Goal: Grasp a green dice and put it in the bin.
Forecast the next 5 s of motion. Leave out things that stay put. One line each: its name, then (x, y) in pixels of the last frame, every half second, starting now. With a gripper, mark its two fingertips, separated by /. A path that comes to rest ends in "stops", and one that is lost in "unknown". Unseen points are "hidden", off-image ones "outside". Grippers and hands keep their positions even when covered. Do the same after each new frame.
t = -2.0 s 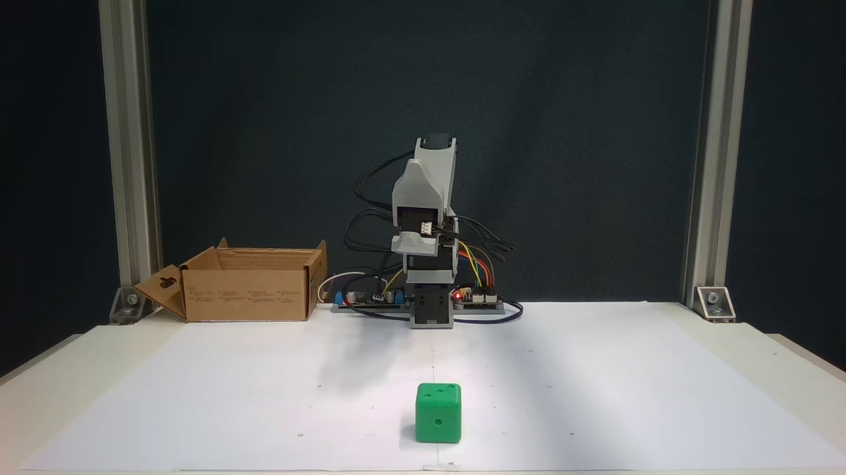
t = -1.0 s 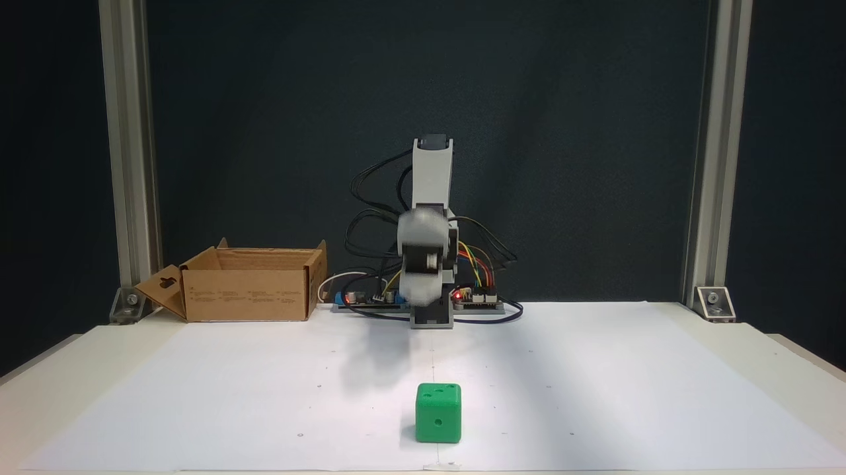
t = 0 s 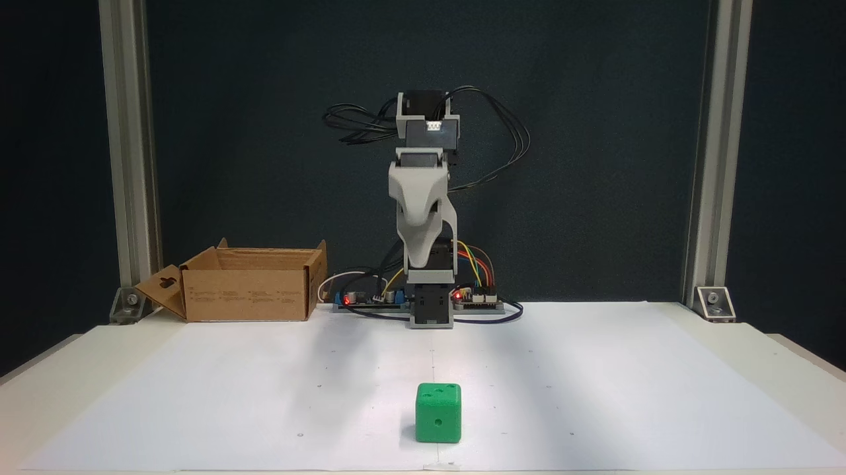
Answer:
gripper: (412, 189)/(423, 234) (418, 224)/(424, 245) (440, 259)/(431, 274) (447, 289)/(436, 302) (458, 237)/(445, 269) (461, 271)/(447, 298) (452, 307)/(440, 325) (475, 337)/(457, 353) (473, 339)/(456, 354) (470, 370)/(454, 374) (447, 389)/(437, 389)

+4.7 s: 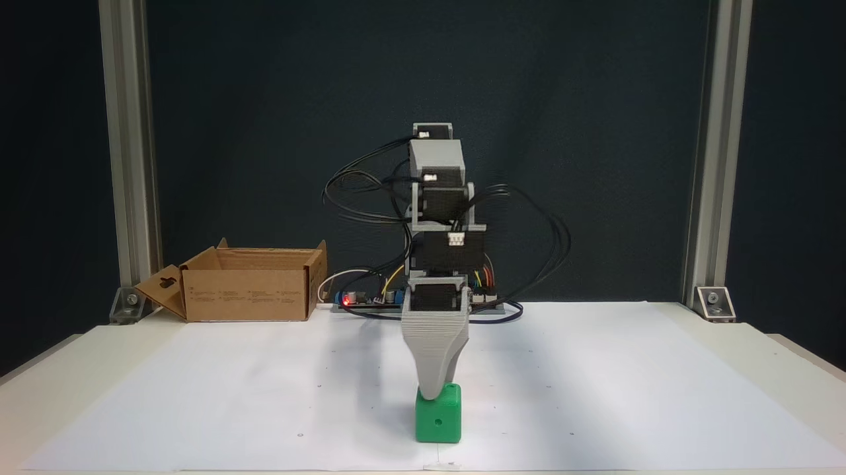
green dice: (439, 413) (439, 413) (439, 413) (439, 413) (439, 413) (439, 412) (439, 408) (419, 340) (360, 255) (298, 191) (263, 196)
gripper: (463, 385)/(449, 385) (447, 393)/(436, 393) (448, 407)/(437, 405) (456, 407)/(443, 405) (455, 414)/(444, 413) (459, 421)/(447, 418) (454, 425)/(447, 423) (425, 375)/(422, 377) (392, 219)/(397, 235) (246, 172)/(268, 190) (226, 190)/(241, 202)

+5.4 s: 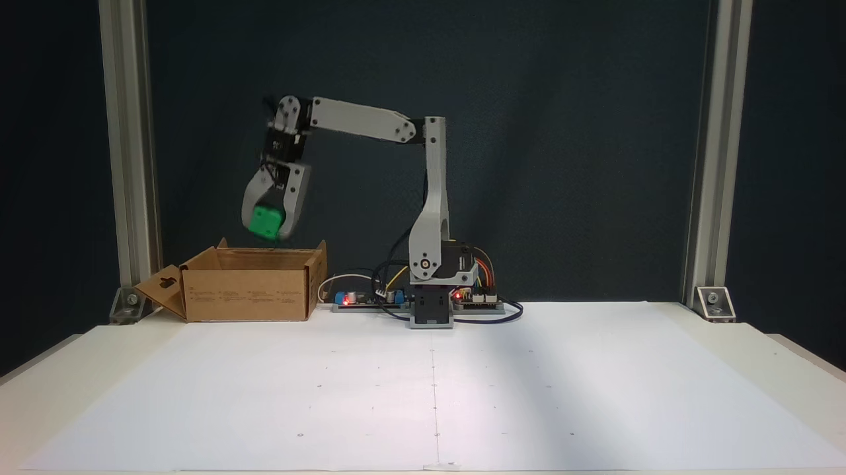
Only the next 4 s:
gripper: (238, 226)/(251, 235) (232, 238)/(245, 247) (193, 213)/(219, 237) (215, 99)/(246, 154) (403, 88)/(408, 156) (403, 112)/(407, 177) (408, 226)/(412, 279) (409, 256)/(413, 306) (410, 223)/(413, 278)

